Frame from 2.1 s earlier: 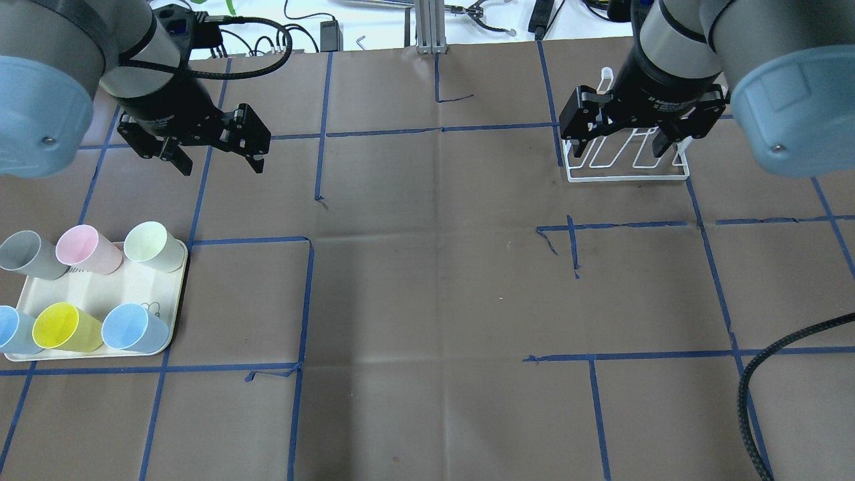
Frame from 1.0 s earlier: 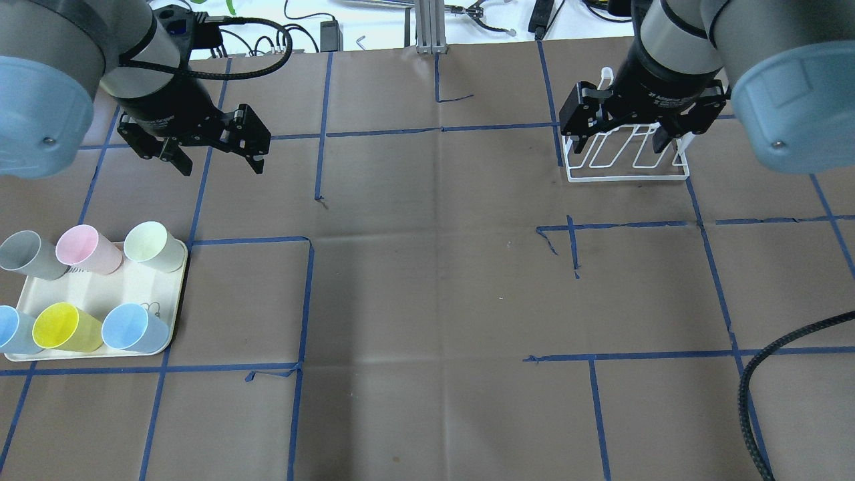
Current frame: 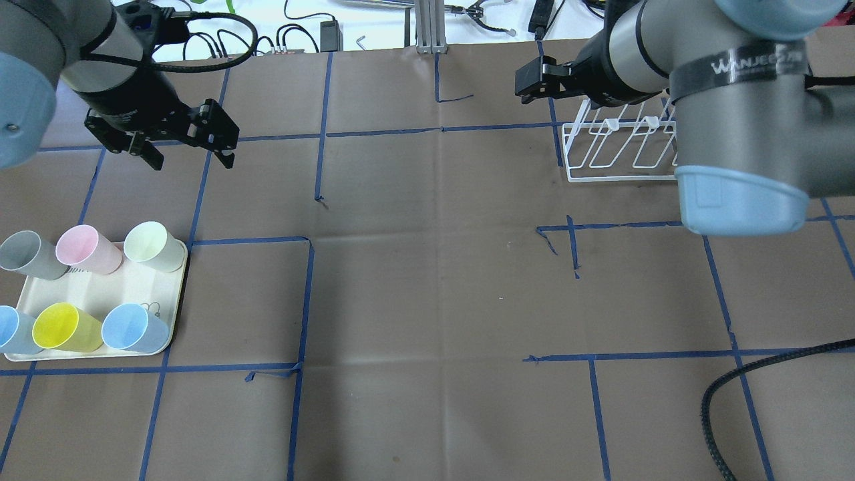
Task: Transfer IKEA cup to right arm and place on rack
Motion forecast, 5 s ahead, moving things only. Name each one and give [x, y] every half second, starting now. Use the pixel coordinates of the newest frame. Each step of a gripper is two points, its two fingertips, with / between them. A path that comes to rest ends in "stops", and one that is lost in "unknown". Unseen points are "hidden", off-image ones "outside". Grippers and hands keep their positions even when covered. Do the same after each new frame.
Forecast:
whitish pale green cup: [155, 247] [155, 247] [155, 247] [155, 247] [155, 247] [155, 247] [143, 255] [113, 229] [102, 152] [175, 85] [271, 46]
robot's left gripper: [165, 165]/[229, 163] [75, 167]/[137, 165] [70, 180]/[127, 177] [113, 213]/[163, 211] [147, 251]/[194, 249] [151, 254]/[194, 252] [157, 255]/[166, 254] [133, 232]/[134, 232] [100, 149]/[102, 149] [185, 80]/[186, 80] [275, 43]/[276, 43]
robot's right gripper: [526, 97]/[589, 103] [495, 72]/[546, 104] [485, 58]/[515, 112] [485, 76]/[503, 136] [484, 96]/[501, 153] [482, 100]/[499, 156] [482, 100]/[498, 156] [481, 102]/[497, 157] [478, 102]/[494, 158] [482, 95]/[490, 154] [480, 94]/[489, 154]

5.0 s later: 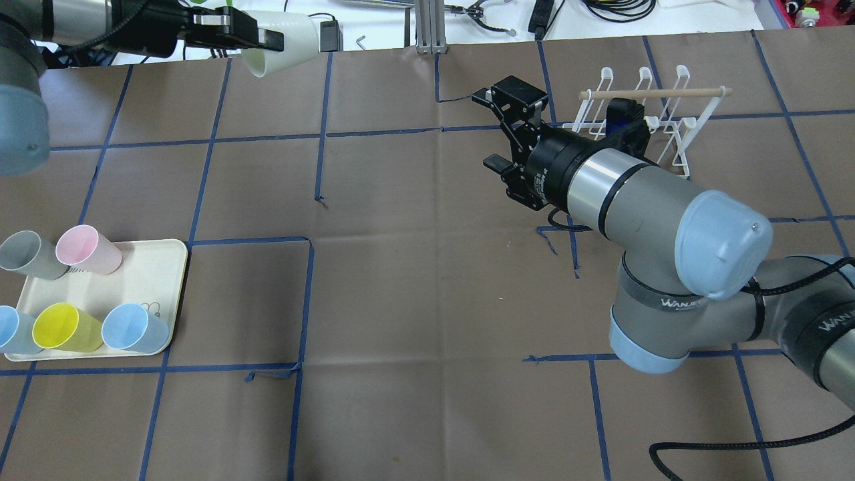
whitish pale green cup: [281, 43] [340, 82] [367, 109] [395, 136] [409, 151] [407, 150] [405, 150] [404, 150] [404, 150] [403, 146] [415, 134]
robot's left gripper: [283, 45]/[284, 44] [346, 101]/[347, 102] [399, 148]/[399, 149] [418, 175]/[419, 176] [417, 174]/[418, 175] [413, 170]/[414, 171] [413, 170]/[414, 170] [413, 169]/[414, 170] [413, 169]/[414, 169] [406, 162]/[416, 167] [374, 153]/[413, 169]
robot's right gripper: [478, 96]/[487, 156] [468, 102]/[473, 164] [453, 94]/[460, 157] [436, 100]/[445, 163] [431, 106]/[441, 168] [430, 114]/[441, 175] [417, 115]/[430, 176] [407, 113]/[422, 173] [405, 120]/[416, 165] [404, 120]/[415, 164] [409, 103]/[419, 147]

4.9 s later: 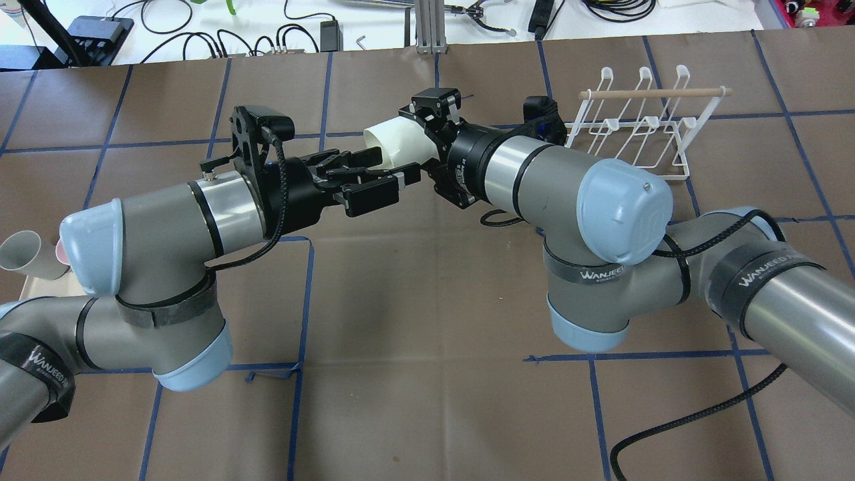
whitish pale green cup: [402, 142] [466, 104] [530, 66] [569, 48] [593, 41] [617, 34] [613, 57] [604, 90] stops
robot's left gripper: [384, 155]/[418, 169] [327, 147]/[368, 154] [258, 143]/[304, 132] [201, 140]/[257, 125] [174, 138]/[241, 132] [185, 147]/[251, 142] [179, 150]/[245, 146] [86, 204]/[152, 201] [47, 265]/[110, 263] [76, 289]/[133, 288] [115, 313]/[167, 312]
robot's right gripper: [407, 109]/[417, 153] [446, 76]/[458, 118] [524, 26]/[546, 59] [587, 11]/[622, 24] outside [603, 19]/[640, 19] [601, 37]/[637, 37] [597, 46]/[634, 46] [592, 45]/[640, 46] [595, 14]/[647, 15] outside

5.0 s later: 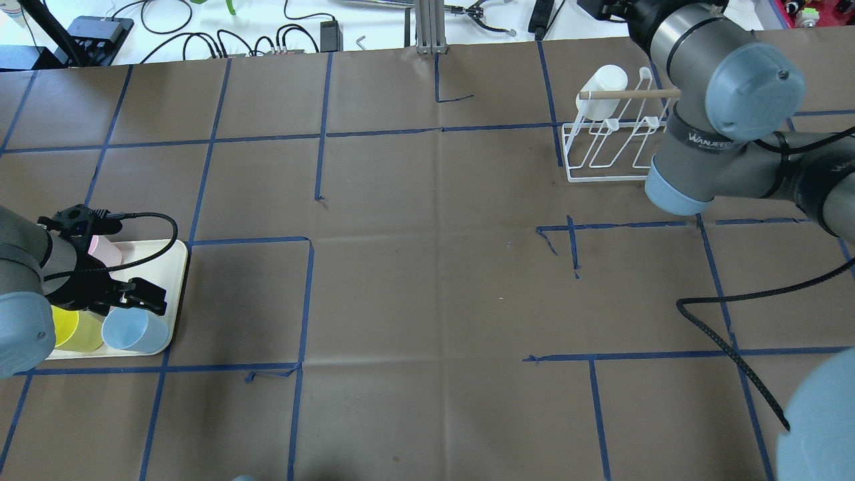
light blue cup: [135, 329] [135, 329] [132, 329] [114, 314] [73, 257] [123, 139] [217, 69] [296, 49] [358, 52] [392, 73] [397, 83]
robot's left gripper: [117, 315]/[168, 313] [117, 326]/[167, 325] [131, 329]/[158, 329] [135, 316]/[136, 316] [76, 237]/[77, 237] [127, 106]/[128, 106] [243, 36]/[244, 36] [315, 37]/[316, 37] [365, 70]/[365, 70] [394, 94]/[394, 94] [398, 102]/[399, 103]
robot's right gripper: outside outside/[597, 20] [507, 5]/[541, 53] [491, 8]/[505, 71] [493, 3]/[497, 71] [494, 6]/[500, 73] [495, 5]/[500, 73] [494, 7]/[500, 74] [482, 22]/[486, 90] [458, 48]/[463, 115] [438, 50]/[445, 118]

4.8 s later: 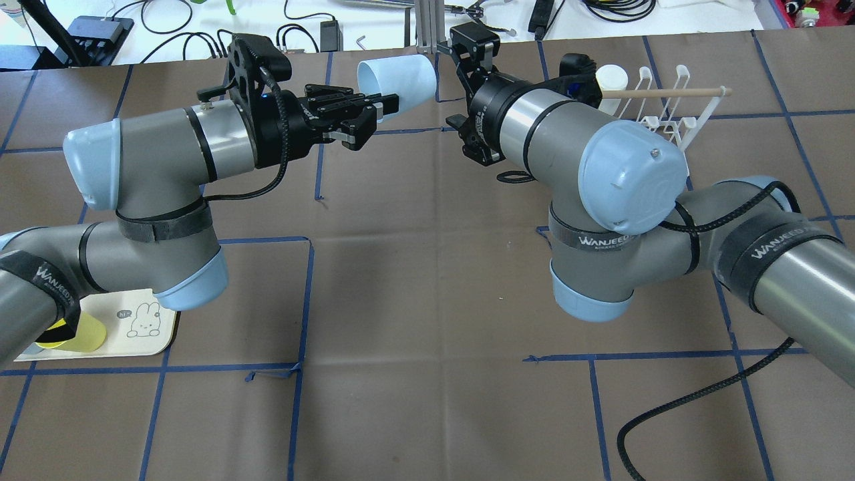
light blue cup: [397, 83] [398, 84] [398, 84] [398, 84] [398, 84] [396, 85] [398, 85] [417, 76] [495, 42] [569, 30] [644, 18]
robot's left gripper: [397, 101]/[398, 101] [398, 103]/[399, 103] [399, 103]/[399, 104] [399, 104]/[400, 104] [399, 104]/[400, 104] [398, 101]/[399, 102] [381, 90]/[404, 106] [326, 75]/[363, 95] [257, 58]/[299, 67] [213, 37]/[266, 34] [186, 113]/[248, 108]
robot's right gripper: [446, 48]/[452, 115] [435, 53]/[440, 120] [418, 47]/[423, 113] [408, 51]/[414, 117] [402, 53]/[408, 112] [398, 59]/[403, 107] [399, 59]/[404, 107] [424, 45]/[428, 92] [500, 4]/[512, 48] outside/[604, 24] outside

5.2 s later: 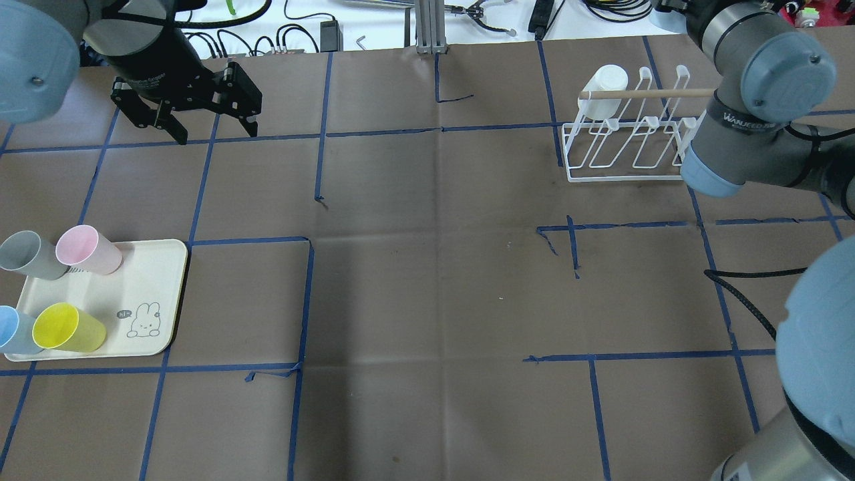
light blue cup: [673, 13] [681, 22] [689, 30] [692, 45] [682, 72] [674, 92] stops
robot's right gripper: outside outside [681, 15]/[721, 15] [672, 38]/[711, 38] [673, 44]/[717, 45] [674, 27]/[728, 29] outside [629, 1]/[687, 3] [598, 43]/[658, 44] [590, 92]/[658, 94] [577, 116]/[648, 117]

